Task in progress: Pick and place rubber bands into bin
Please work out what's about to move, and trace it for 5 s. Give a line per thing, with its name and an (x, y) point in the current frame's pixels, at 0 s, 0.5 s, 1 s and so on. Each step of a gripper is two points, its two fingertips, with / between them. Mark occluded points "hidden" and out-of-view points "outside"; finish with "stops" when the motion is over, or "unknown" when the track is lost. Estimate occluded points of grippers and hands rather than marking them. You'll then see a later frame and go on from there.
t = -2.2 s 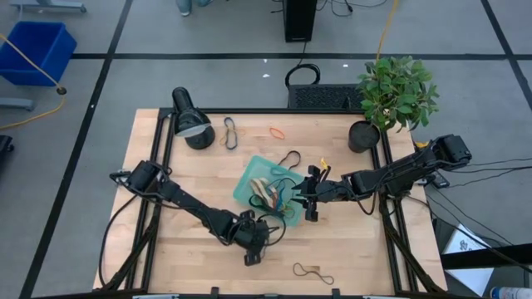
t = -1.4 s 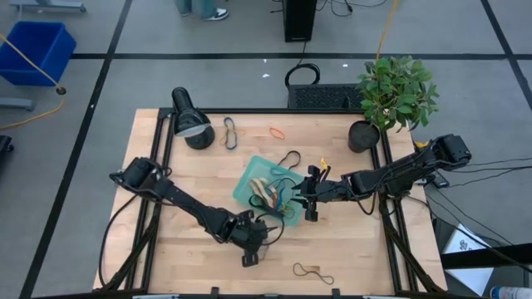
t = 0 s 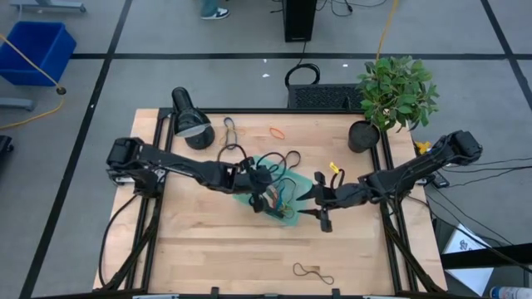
teal plastic bin: (269, 191) (269, 191) (269, 191) (269, 191) (269, 191) (270, 191) (271, 193) (274, 202) (276, 206) stops
grey rubber band: (277, 191) (273, 194) (271, 194) (271, 194) (271, 194) (271, 195) (271, 197) (273, 206) stops
robot's left gripper: (269, 183)/(269, 183) (265, 187)/(265, 188) (265, 188)/(265, 189) (264, 184)/(266, 195) (261, 148)/(266, 160) (261, 137)/(267, 148) (256, 145)/(262, 156) (255, 161)/(259, 173) (256, 158)/(261, 169) (257, 178)/(261, 192) (244, 216)/(243, 233)
robot's right gripper: (298, 211)/(297, 201) (298, 209)/(297, 199) (298, 209)/(297, 199) (298, 209)/(297, 199) (296, 196)/(298, 186) (295, 191)/(298, 181) (295, 191)/(298, 181) (296, 191)/(298, 182) (295, 194)/(297, 184) (297, 207)/(297, 197) (301, 219)/(300, 211)

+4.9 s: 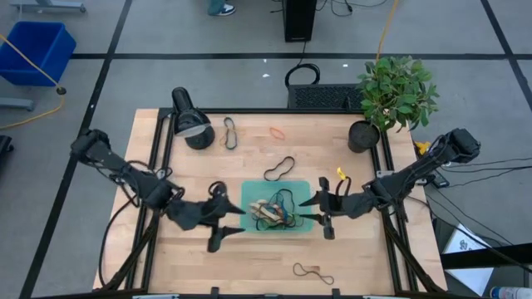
thin dark rubber band: (313, 273) (313, 273) (313, 273) (313, 273) (313, 273) (313, 273) (313, 273) (313, 273) (312, 273) (307, 265) (298, 251)
robot's left gripper: (247, 213)/(246, 229) (224, 217)/(219, 232) (218, 216)/(212, 231) stops
robot's right gripper: (300, 216)/(299, 207) (296, 233)/(295, 226) (296, 259)/(296, 252) (309, 277)/(310, 274) (307, 277)/(308, 269) (309, 286)/(309, 275) (314, 277)/(314, 268) (315, 274)/(315, 267) (315, 279)/(315, 275) (316, 276)/(316, 275) (310, 274)/(310, 274)

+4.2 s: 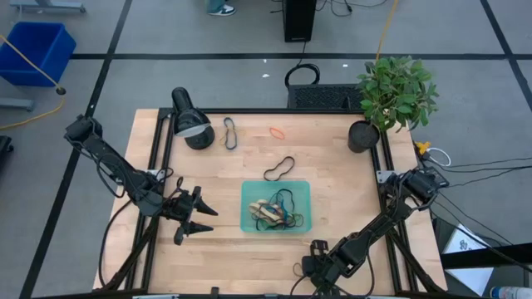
thin dark rubber band: (312, 273) (303, 259) (294, 245) (284, 227) (270, 202) (276, 208) (281, 211) stops
robot's left gripper: (218, 216)/(213, 230) (218, 216)/(213, 230) (218, 216)/(213, 230) (218, 216)/(213, 230) (218, 216)/(213, 230) (218, 216)/(213, 230) (218, 216)/(213, 230) (218, 216)/(213, 231) (218, 215)/(214, 230) (222, 202)/(220, 217) (226, 189)/(226, 202)
robot's right gripper: (316, 278)/(316, 275) (316, 277)/(316, 277) (305, 265)/(305, 265) (287, 224)/(287, 224) (271, 194)/(271, 194) (282, 204)/(282, 204) (285, 209)/(285, 207) (283, 210)/(285, 200) (286, 195)/(286, 184) (287, 159)/(289, 150) (288, 157)/(291, 150)

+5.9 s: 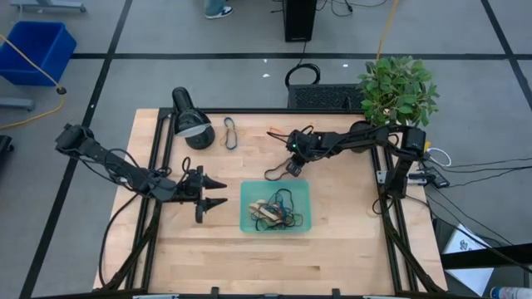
thick black rubber band: (279, 169) (280, 167) (281, 151) (285, 165) (286, 187) (283, 198) (281, 210) stops
robot's right gripper: (292, 159)/(294, 157) (291, 155)/(291, 155) (283, 129)/(283, 129) (290, 144)/(290, 144) (276, 190)/(276, 190) (272, 204)/(272, 204) (272, 207)/(272, 204) (273, 193)/(272, 182) (277, 153)/(280, 142) (271, 132)/(273, 124) (278, 141)/(280, 134)

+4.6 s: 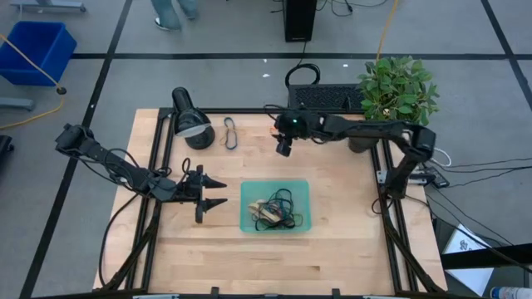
orange rubber band: (277, 133) (277, 133) (277, 133) (277, 133) (277, 133) (278, 133) (279, 133) (280, 134) (270, 137) (271, 182) (279, 198)
robot's right gripper: (272, 135)/(274, 127) (279, 141)/(281, 135) (282, 138)/(285, 132) (281, 136)/(283, 129) (283, 142)/(284, 136) (281, 140)/(282, 134) (286, 141)/(286, 139) (285, 136)/(285, 136) (275, 134)/(275, 134) (275, 187)/(275, 187) (287, 202)/(287, 202)

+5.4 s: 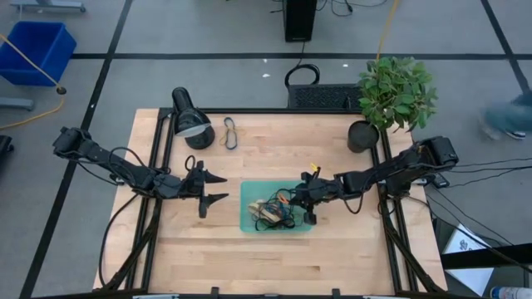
orange rubber band: (283, 199) (278, 203) stops
robot's left gripper: (228, 181)/(229, 195) (228, 181)/(229, 194) (228, 181)/(229, 195) (228, 181)/(229, 195) (228, 180)/(229, 193) (229, 167)/(232, 180) (233, 146)/(237, 159) (245, 144)/(247, 157) (238, 139)/(241, 151) (233, 141)/(236, 152) (235, 147)/(236, 152)
robot's right gripper: (289, 203)/(289, 203) (285, 206)/(285, 206) (280, 208)/(280, 207) (279, 207)/(278, 197) (278, 185)/(279, 174) (275, 169)/(276, 158) stops

